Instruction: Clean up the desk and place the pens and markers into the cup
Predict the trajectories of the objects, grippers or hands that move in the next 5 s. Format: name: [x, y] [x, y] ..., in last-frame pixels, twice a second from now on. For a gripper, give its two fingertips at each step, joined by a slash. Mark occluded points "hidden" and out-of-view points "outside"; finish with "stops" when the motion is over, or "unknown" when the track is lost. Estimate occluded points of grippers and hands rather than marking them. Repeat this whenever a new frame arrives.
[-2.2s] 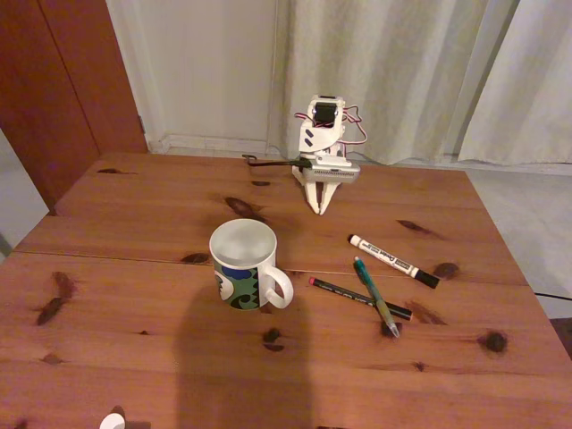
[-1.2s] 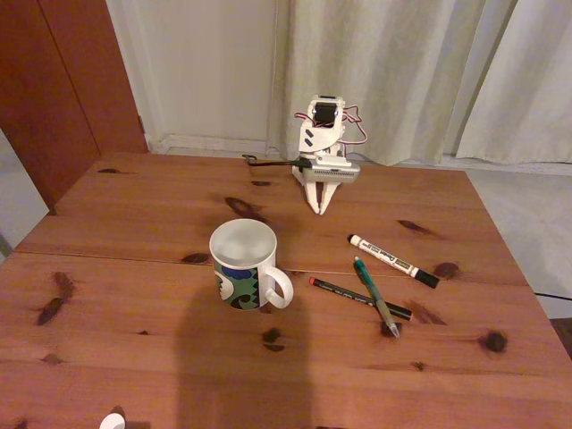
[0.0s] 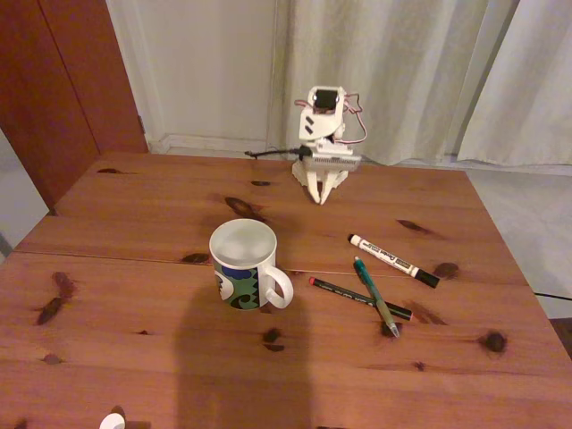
white marker with black cap: [393, 261] [393, 261] [393, 261] [393, 261] [394, 261] [395, 260] [385, 260] [345, 250] [291, 229] [264, 217] [259, 224]
gripper: [320, 203]/[320, 203] [344, 205]/[344, 205] [380, 233]/[380, 233] [384, 242]/[378, 245] [384, 244]/[373, 250] [387, 251]/[376, 258] [375, 256]/[372, 258] [335, 253]/[329, 253] [287, 237]/[281, 235] [260, 229]/[254, 227] [259, 229]/[253, 227]

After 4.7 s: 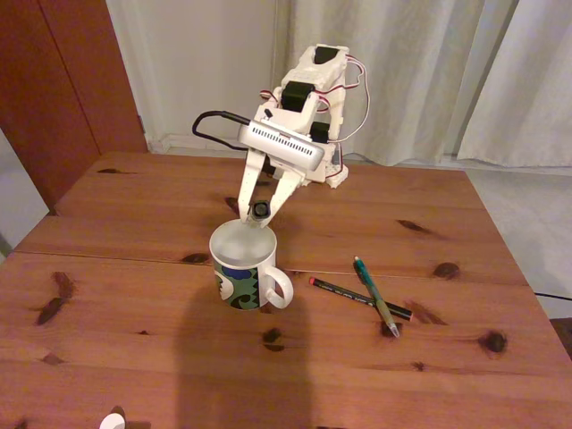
white marker with black cap: [258, 213] [260, 231] [250, 232] [244, 260] stops
gripper: [258, 229]/[252, 227] [259, 240]/[253, 238] [259, 243]/[253, 241] [259, 245]/[243, 240] [317, 244]/[315, 243] [381, 253]/[381, 253] [379, 273]/[379, 273] [379, 284]/[372, 285] stops

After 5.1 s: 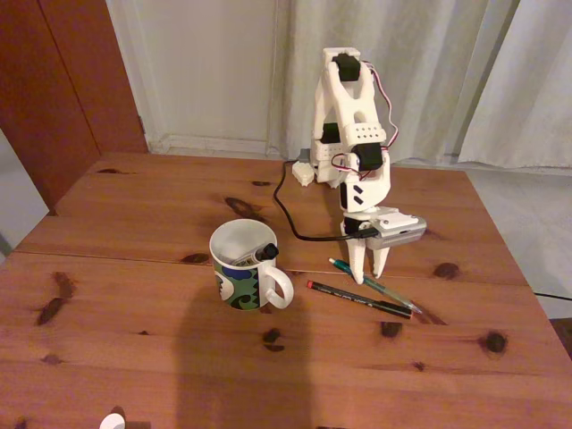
teal and translucent pen: [374, 286] [376, 282] [363, 278] [324, 259] [285, 236] [253, 222] [233, 234] [231, 245] [234, 257] [229, 255] [223, 252]
black pen with red ends: [360, 299] [324, 322] [301, 333] [295, 334] stops
gripper: [378, 283]/[367, 285] [375, 278]/[369, 280] [368, 278]/[365, 279] [322, 258]/[319, 258] [287, 236]/[283, 235] [262, 222]/[258, 221] [248, 236]/[244, 235] [243, 245]/[239, 244] [247, 254]/[244, 253] [249, 258]/[246, 257] [242, 244]/[238, 243]

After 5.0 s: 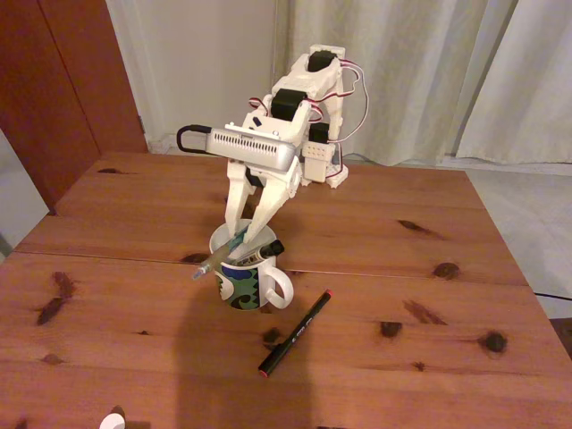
teal and translucent pen: [223, 252] [237, 153] [256, 173] [262, 183] [268, 193] [271, 204] [259, 222] [247, 241] [244, 253] [273, 238] [302, 224]
gripper: [242, 244]/[238, 243] [247, 162]/[242, 162] [267, 173]/[263, 172] [272, 194]/[269, 193] [274, 206]/[270, 205] [277, 200]/[273, 200] [264, 204]/[260, 203] [241, 229]/[238, 228] [267, 239]/[264, 238] [296, 233]/[292, 232] [320, 234]/[317, 233]

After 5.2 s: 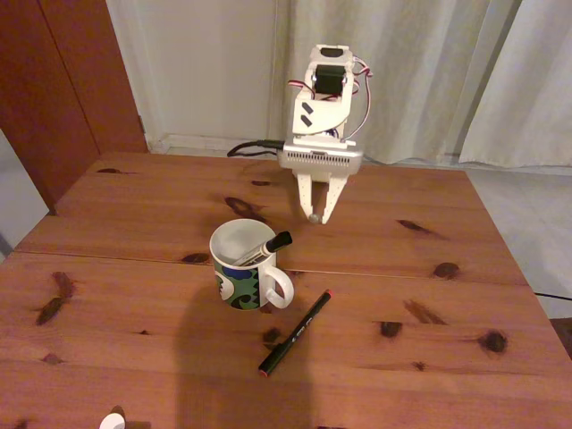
teal and translucent pen: [314, 218] [289, 194] [283, 203] [269, 197] [245, 190] [234, 196] [231, 232] [229, 256] stops
gripper: [321, 228]/[318, 228] [297, 211]/[293, 210] [291, 221]/[286, 220] [277, 215]/[273, 214] [254, 210]/[250, 209] [241, 212]/[238, 212] [245, 223]/[238, 221] [245, 223]/[234, 220] [286, 236]/[285, 236] [327, 248]/[326, 248] [319, 241]/[319, 241]

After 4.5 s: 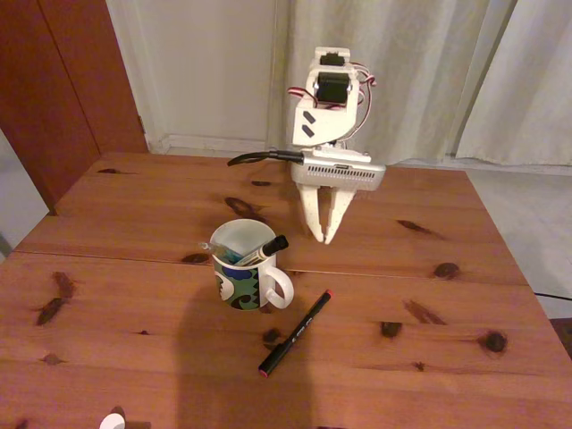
gripper: [327, 248]/[326, 248] [319, 241]/[319, 241] [326, 242]/[325, 242] [321, 268]/[320, 267] [320, 275]/[319, 274] [303, 249]/[302, 248] [334, 251]/[334, 251] [374, 253]/[373, 253] [346, 283]/[346, 283] [344, 285]/[343, 285] [338, 298]/[338, 298]

